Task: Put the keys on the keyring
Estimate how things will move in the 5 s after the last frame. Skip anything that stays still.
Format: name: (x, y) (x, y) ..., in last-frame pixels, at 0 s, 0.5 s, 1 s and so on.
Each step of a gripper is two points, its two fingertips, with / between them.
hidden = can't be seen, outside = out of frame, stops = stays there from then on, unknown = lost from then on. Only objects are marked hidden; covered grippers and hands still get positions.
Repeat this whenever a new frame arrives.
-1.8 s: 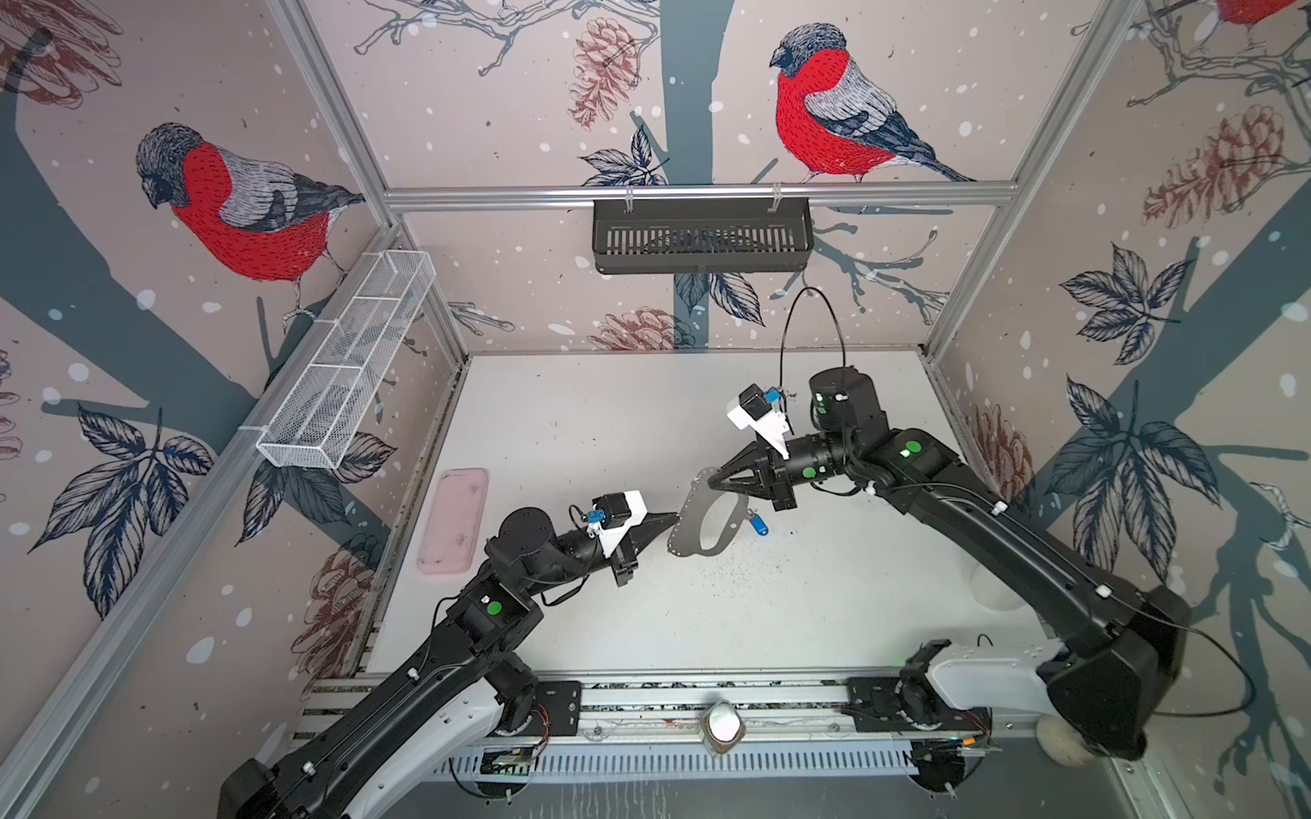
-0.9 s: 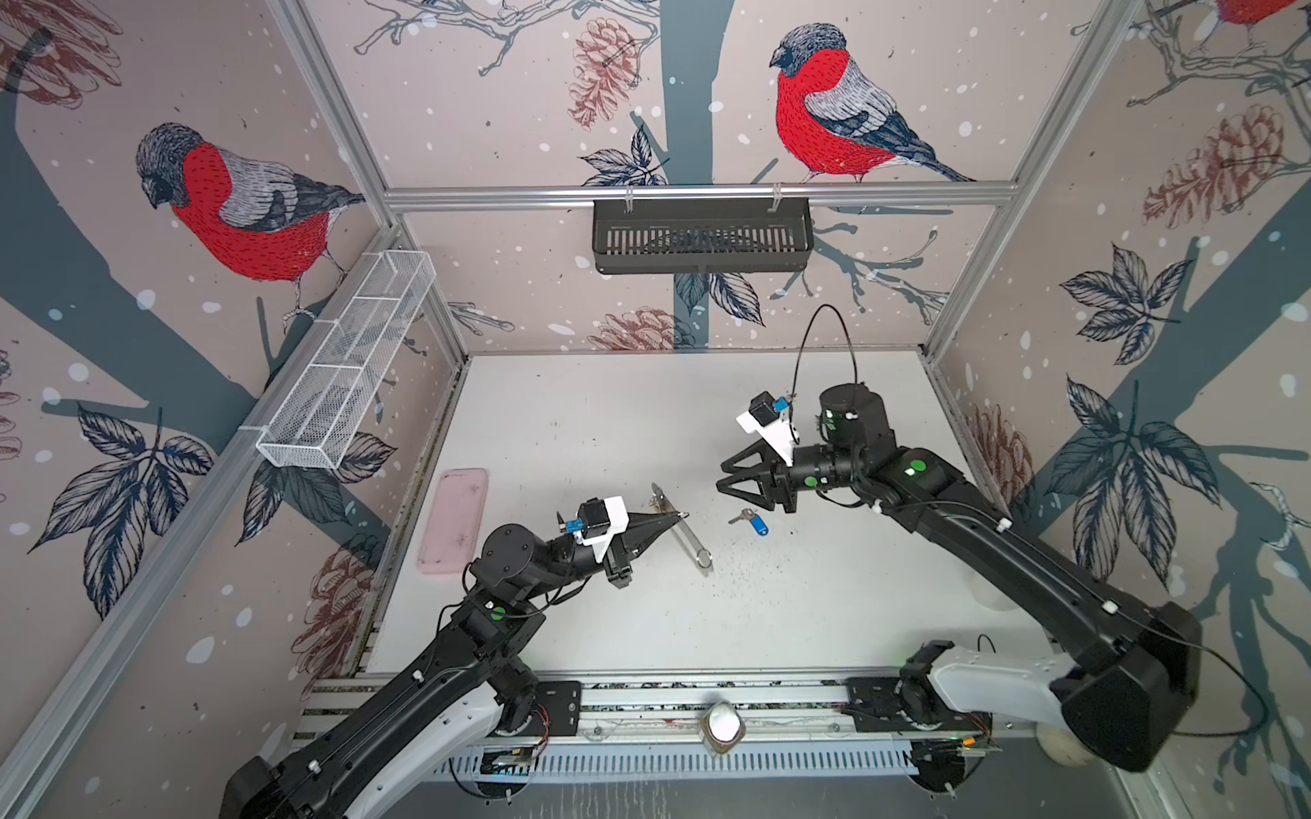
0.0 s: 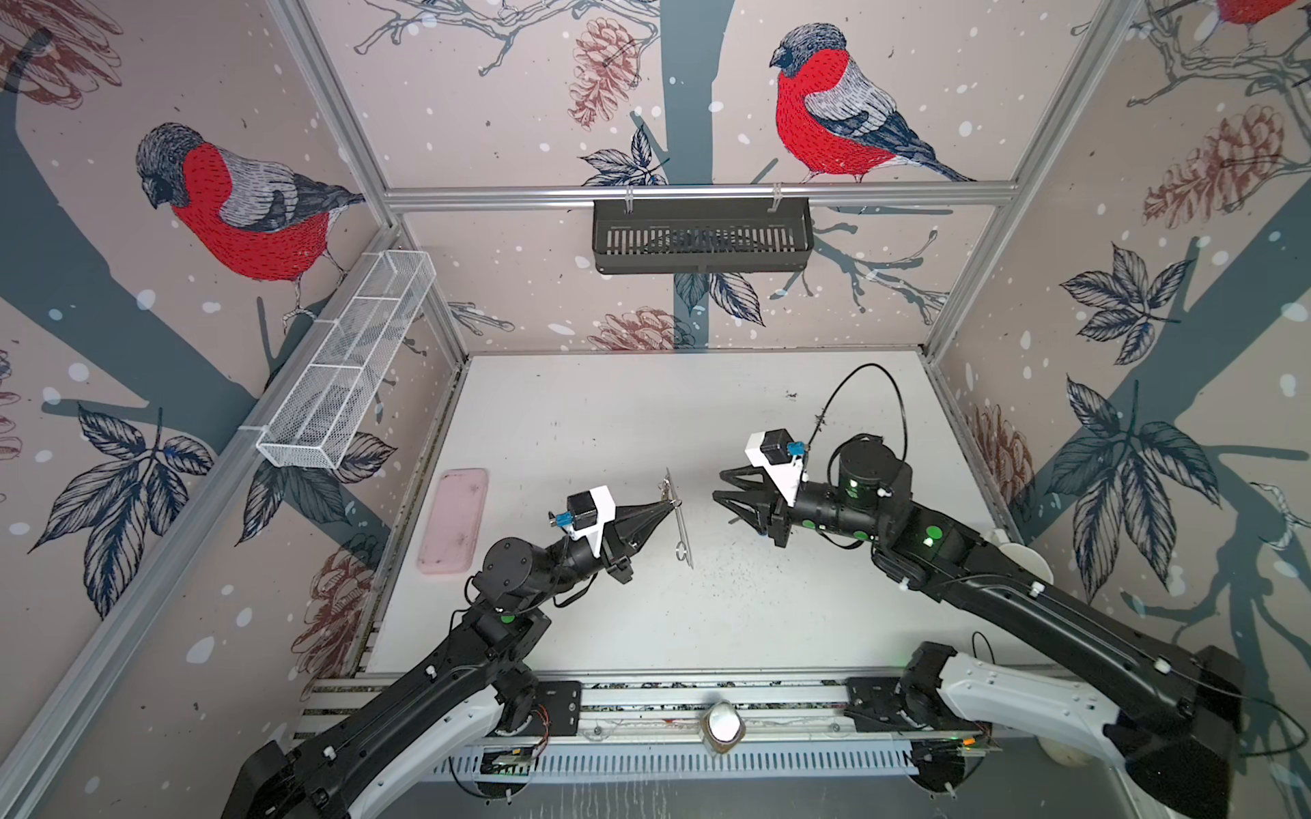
robot's left gripper: (671, 503)/(671, 503) (681, 519)/(682, 519) (689, 524)/(689, 525) (690, 528)/(690, 529) (686, 520)/(686, 520) (680, 503)/(680, 504) (676, 496)/(676, 496) (677, 502)/(677, 502) (682, 510)/(682, 511) (684, 516)/(685, 516) (688, 519)/(688, 519)
robot's right gripper: (714, 496)/(721, 478) (703, 534)/(705, 517) (701, 538)/(702, 521) (697, 532)/(698, 522) (691, 517)/(691, 517) (682, 498)/(682, 498) (677, 484)/(678, 483) (679, 491)/(688, 481) (690, 502)/(702, 486) (705, 488)/(713, 477) (703, 499)/(710, 489)

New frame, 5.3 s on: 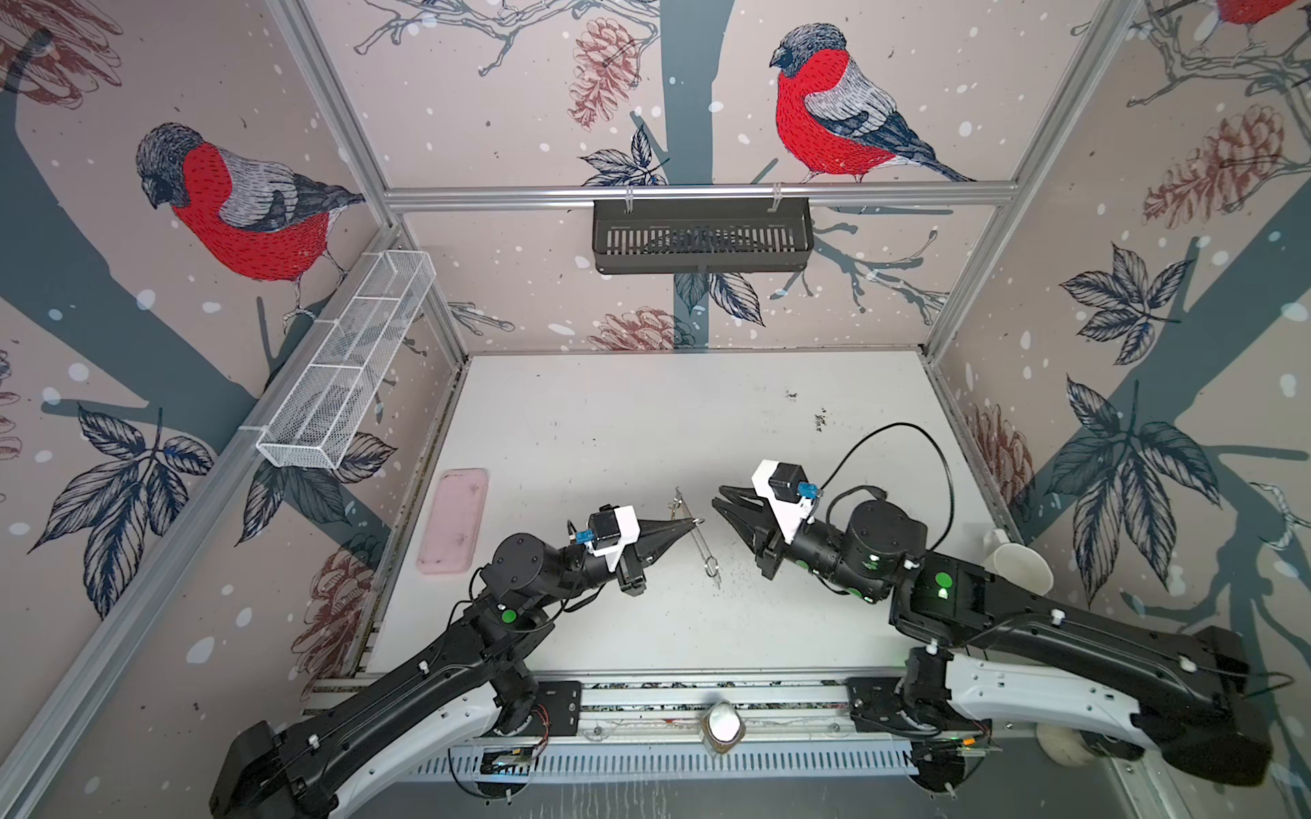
metal keyring plate: (699, 536) (701, 532) (705, 518) (703, 506) (696, 503) (695, 505) (701, 512) (705, 518) stops
robot's left gripper: (693, 521)/(694, 521) (699, 516)/(699, 517) (702, 493)/(702, 493) (697, 482)/(697, 482) (691, 493)/(692, 493) (694, 499)/(695, 499) (703, 506)/(703, 506) (706, 509)/(706, 509) stops
robot's right gripper: (715, 501)/(722, 490) (728, 506)/(734, 496) (729, 504)/(734, 495) (748, 468)/(755, 462) (741, 472)/(748, 466) (736, 483)/(742, 478) (716, 506)/(723, 496) stops

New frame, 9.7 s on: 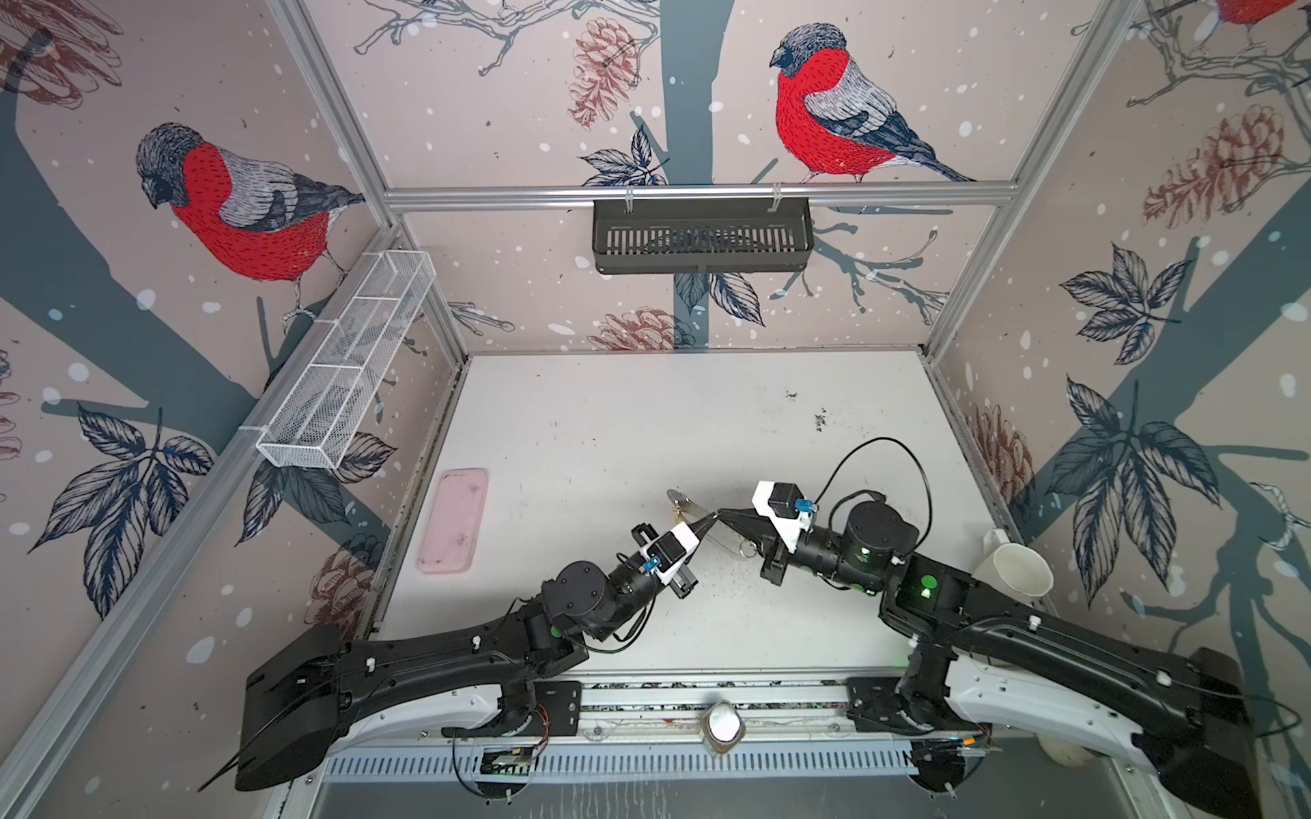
robot's right gripper: (718, 516)/(719, 516) (721, 516)/(721, 515) (718, 524)/(718, 524) (723, 513)/(723, 513) (715, 523)/(716, 523) (729, 506)/(729, 506) (735, 502)/(742, 492) (745, 505)/(759, 485) (743, 512)/(756, 491) (744, 517)/(755, 500) (750, 514)/(753, 510)

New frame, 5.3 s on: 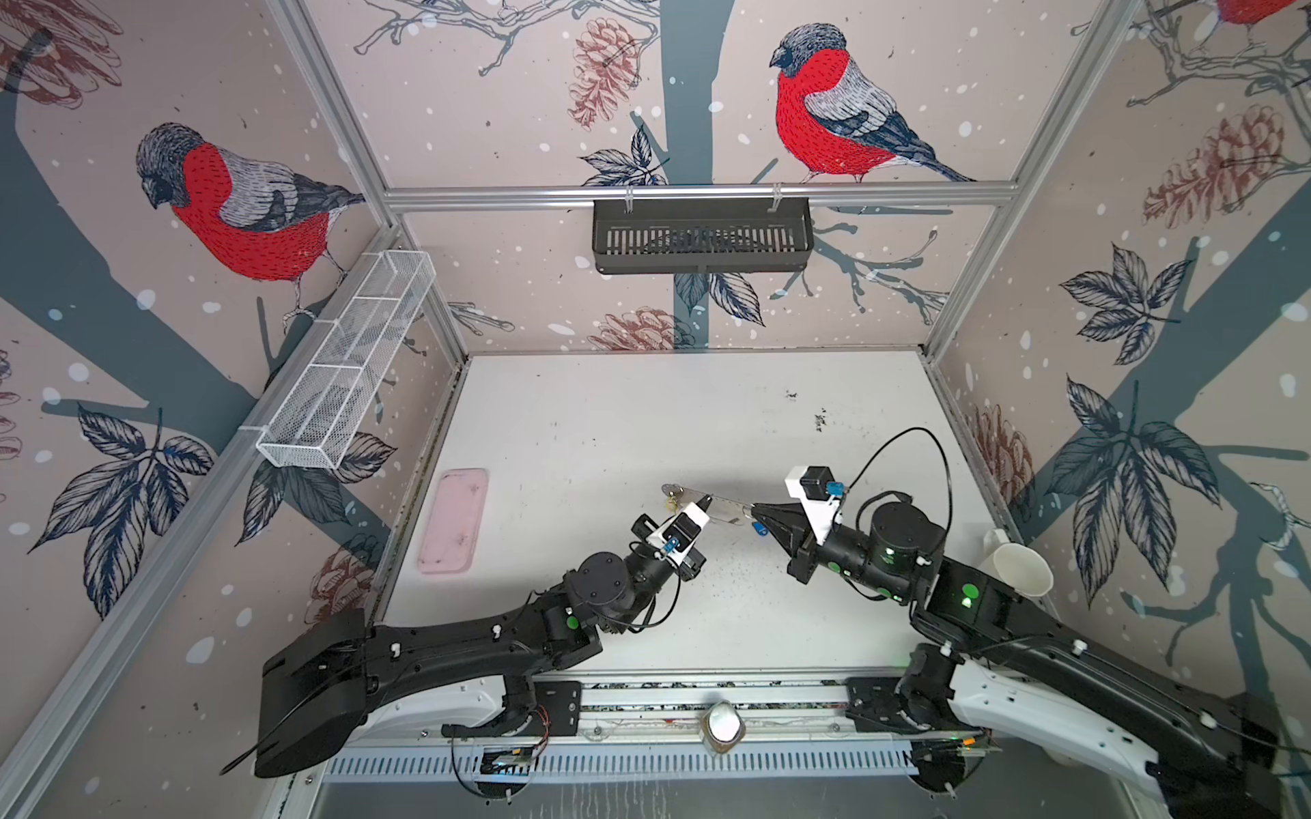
robot's left gripper: (709, 498)/(709, 499) (711, 500)/(711, 501) (717, 509)/(718, 509) (723, 513)/(723, 514) (718, 506)/(719, 506) (717, 502)/(718, 503) (716, 499)/(716, 499) (717, 500)/(717, 500) (721, 501)/(721, 501) (704, 488)/(720, 503) (724, 498)/(738, 515)
robot's right gripper: (754, 508)/(755, 507) (749, 510)/(749, 509) (749, 478)/(749, 478) (744, 483)/(744, 483) (754, 495)/(766, 481) (744, 508)/(760, 489) (738, 520)/(753, 501) (742, 507)/(747, 500) (746, 504)/(747, 503) (749, 499)/(750, 497) (743, 507)/(743, 506)

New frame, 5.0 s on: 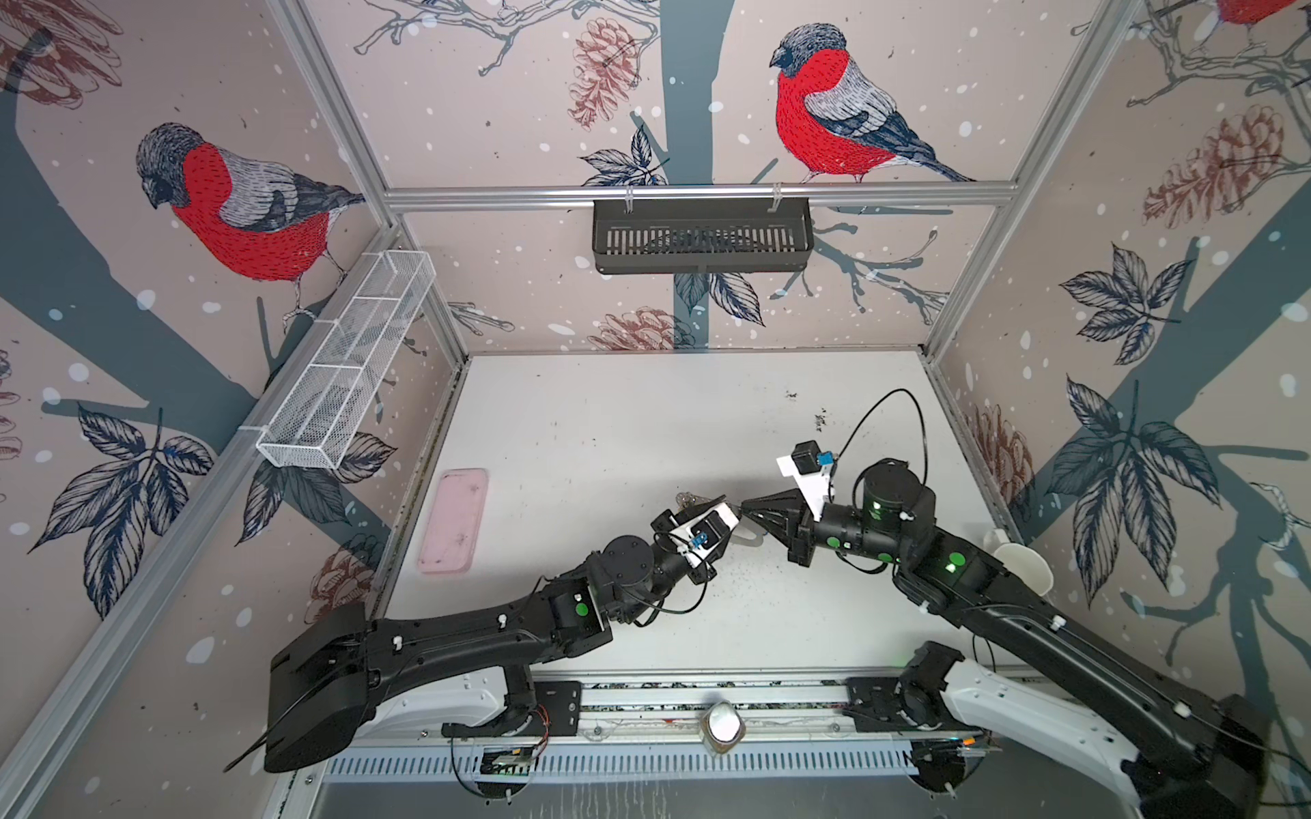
metal keyring plate: (721, 518) (733, 528) (746, 547) (744, 548) (738, 544) (727, 506) (730, 491) (736, 498) (728, 499) (727, 499) (733, 481)
robot's left gripper: (724, 497)/(738, 514) (733, 509)/(742, 527) (742, 541)/(742, 543) (740, 544)/(743, 557) (740, 552)/(741, 555) (726, 492)/(727, 494) (735, 495)/(736, 496) (731, 498)/(732, 500) (724, 500)/(724, 502) (724, 501)/(725, 503) (728, 482)/(729, 484)
robot's right gripper: (743, 508)/(743, 507) (740, 523)/(741, 522) (738, 538)/(738, 537) (736, 541)/(736, 540) (738, 545)/(738, 544) (758, 501)/(775, 475) (771, 454)/(795, 441) (772, 461)/(786, 451) (756, 488)/(767, 477) (750, 503)/(757, 492) (761, 503)/(770, 493)

